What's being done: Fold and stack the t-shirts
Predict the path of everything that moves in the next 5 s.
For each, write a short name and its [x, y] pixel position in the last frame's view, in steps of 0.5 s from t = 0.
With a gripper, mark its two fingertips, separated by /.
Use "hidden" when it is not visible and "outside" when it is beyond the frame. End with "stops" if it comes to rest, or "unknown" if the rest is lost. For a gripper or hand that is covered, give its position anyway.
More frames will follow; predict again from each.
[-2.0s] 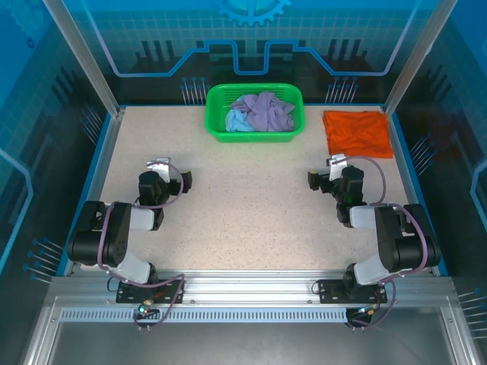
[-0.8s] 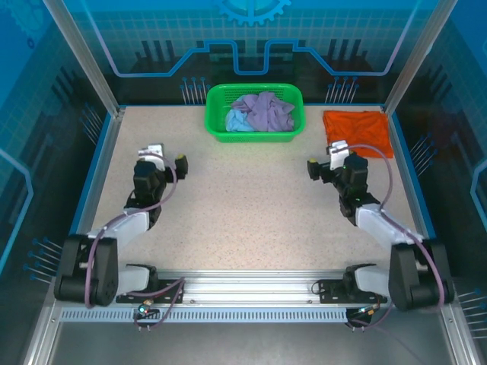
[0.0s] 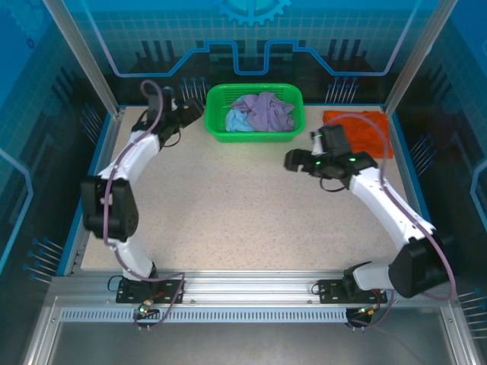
green plastic basket: [254, 113] [254, 113] [250, 115] [234, 131] [219, 148] [220, 148] [220, 148] [220, 148] [220, 148] [215, 144] [210, 140]
purple t-shirt: [266, 112] [266, 112] [262, 113] [245, 127] [231, 144] [231, 146] [237, 143] [268, 123] [362, 158] [326, 196] [324, 197]
light blue t-shirt: [243, 119] [243, 119] [239, 120] [224, 138] [211, 157] [211, 157] [212, 156] [214, 151] [212, 149] [207, 148] [204, 144]
robot's left gripper: [180, 121]/[198, 108] [197, 124]/[214, 113] [205, 135]/[209, 131] [192, 158]/[195, 155] [178, 183]/[183, 179] [162, 181]/[181, 166] [175, 176]/[196, 166] [218, 175]/[238, 169] [244, 190]/[259, 174] [249, 173]/[256, 156] [227, 170]/[230, 159]
robot's right gripper: [289, 162]/[312, 167] [260, 202]/[284, 200] [270, 195]/[296, 195] [262, 160]/[284, 163] [245, 158]/[265, 160] [215, 157]/[234, 158] [224, 143]/[224, 143] [299, 91]/[299, 91] [361, 117]/[361, 117] [337, 155]/[337, 155] [331, 159]/[332, 159]

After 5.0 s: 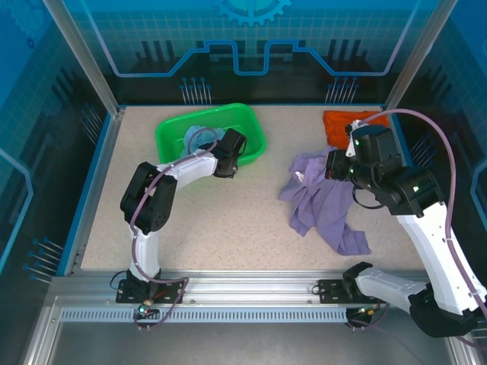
green plastic basket: [210, 140] [191, 131] [171, 121] [157, 115] [150, 115] stops
purple t-shirt: [324, 197] [319, 200] [315, 203] [310, 204] [307, 203] [288, 188] [259, 163] [259, 161] [266, 168] [271, 168] [274, 155]
light blue t-shirt: [204, 144] [189, 133] [173, 123] [161, 117] [154, 116] stops
robot's left gripper: [227, 170]/[229, 159] [187, 160]/[188, 157] [162, 149]/[162, 146] [152, 140]/[152, 137] [144, 142]/[144, 137] [140, 148]/[143, 125] [187, 134]/[195, 109] [231, 166]/[235, 142] [246, 165]/[248, 146] [257, 138]/[257, 137] [269, 50]/[269, 49]
robot's right gripper: [331, 159]/[331, 159] [327, 160]/[327, 160] [314, 166]/[314, 166] [300, 168]/[300, 168] [292, 166]/[292, 166] [285, 158]/[285, 158] [257, 122]/[257, 122] [258, 132]/[258, 132] [274, 142]/[274, 142] [300, 150]/[301, 150] [311, 90]/[311, 90]

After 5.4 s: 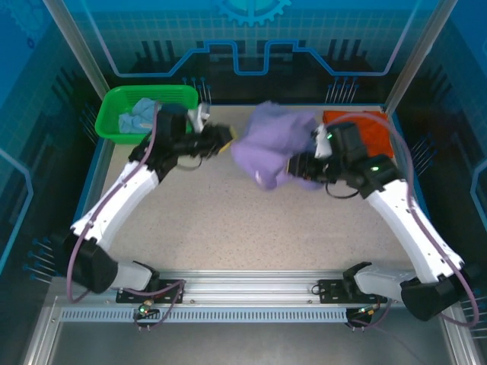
purple t-shirt: [277, 144] [280, 166] [283, 187] [285, 200] [272, 191] [259, 183] [251, 178] [260, 179] [269, 180] [272, 174] [270, 172]
robot's left gripper: [233, 139]/[236, 135] [201, 174]/[215, 162] [249, 181]/[267, 180] [241, 181]/[248, 181] [241, 170]/[241, 170] [164, 157]/[167, 156] [178, 173]/[195, 167] [201, 186]/[218, 182] [225, 161]/[241, 158] [224, 155]/[246, 149] [235, 185]/[255, 174]
robot's right gripper: [289, 167]/[297, 169] [294, 175]/[313, 182] [301, 188]/[317, 195] [305, 190]/[321, 197] [309, 193]/[326, 200] [304, 177]/[321, 186] [294, 165]/[310, 172] [300, 177]/[300, 177] [315, 189]/[317, 190] [311, 204]/[325, 211] [302, 207]/[311, 211]

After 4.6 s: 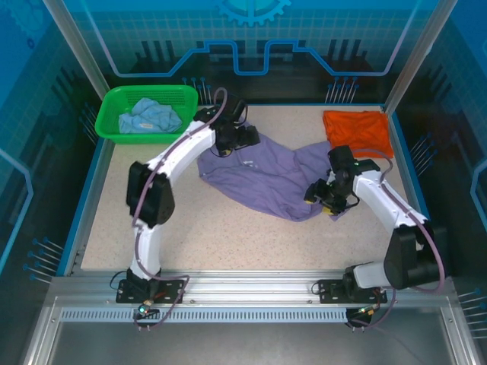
robot's left gripper: [231, 151]/[253, 144] [232, 186]/[252, 174] [210, 186]/[227, 172] [202, 202]/[217, 185] [210, 204]/[227, 189] [209, 206]/[226, 191] [209, 204]/[227, 189] [211, 203]/[228, 188] [211, 203]/[229, 188] [212, 203]/[229, 188] [206, 189]/[223, 175]
robot's right gripper: [308, 202]/[322, 210] [301, 205]/[308, 208] [285, 200]/[286, 200] [278, 203]/[288, 203] [295, 184]/[307, 187] [291, 190]/[292, 190] [282, 192]/[284, 192] [279, 194]/[292, 194] [290, 197]/[301, 199] [289, 204]/[292, 205] [267, 202]/[267, 202]

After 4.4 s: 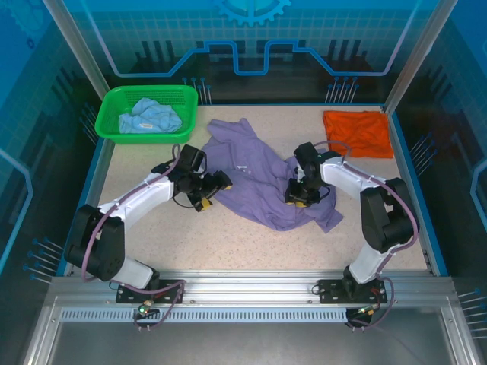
purple t-shirt: [266, 178] [265, 180] [264, 181] [263, 182] [263, 181] [263, 179] [261, 175] [260, 170] stops
robot's left gripper: [212, 203]/[229, 188] [209, 194]/[227, 180] [168, 179]/[185, 162] [193, 172]/[214, 161] [231, 153]/[242, 149] [220, 143]/[232, 139] [209, 136]/[226, 126] [224, 210]/[242, 198] [232, 212]/[250, 199] [228, 210]/[246, 198] [234, 206]/[249, 199]
robot's right gripper: [289, 203]/[296, 205] [280, 202]/[280, 202] [204, 228]/[211, 225] [277, 159]/[291, 162] [302, 163]/[312, 165] [294, 136]/[304, 141] [316, 124]/[331, 135] [334, 206]/[342, 214] [331, 207]/[336, 212] [329, 201]/[334, 206] [332, 204]/[332, 204]

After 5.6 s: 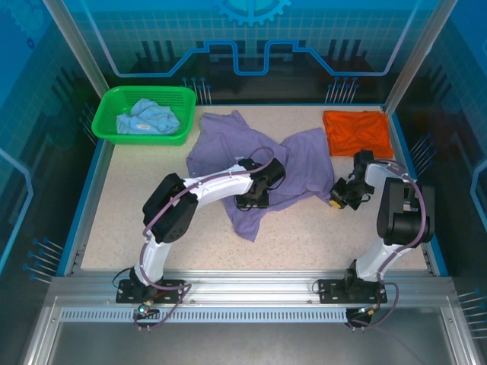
purple t-shirt: [259, 167] [259, 167] [259, 167] [259, 150] [256, 105] [252, 130] [246, 102] [240, 177] [242, 181] [243, 185] [250, 187]
robot's left gripper: [244, 205]/[257, 206] [238, 209]/[250, 211] [243, 208]/[243, 209] [233, 116]/[234, 116] [185, 36]/[185, 36] [216, 60]/[217, 60] [164, 59]/[164, 59] [149, 198]/[165, 188] [178, 176]/[191, 169] [192, 218]/[206, 212] [199, 242]/[212, 233]
robot's right gripper: [332, 204]/[332, 204] [332, 203]/[332, 203] [332, 202]/[332, 202] [335, 149]/[335, 149] [358, 79]/[358, 79] [340, 88]/[340, 88] [343, 98]/[343, 98] [326, 217]/[330, 220] [323, 170]/[334, 178] [300, 167]/[312, 172] [310, 158]/[324, 167]

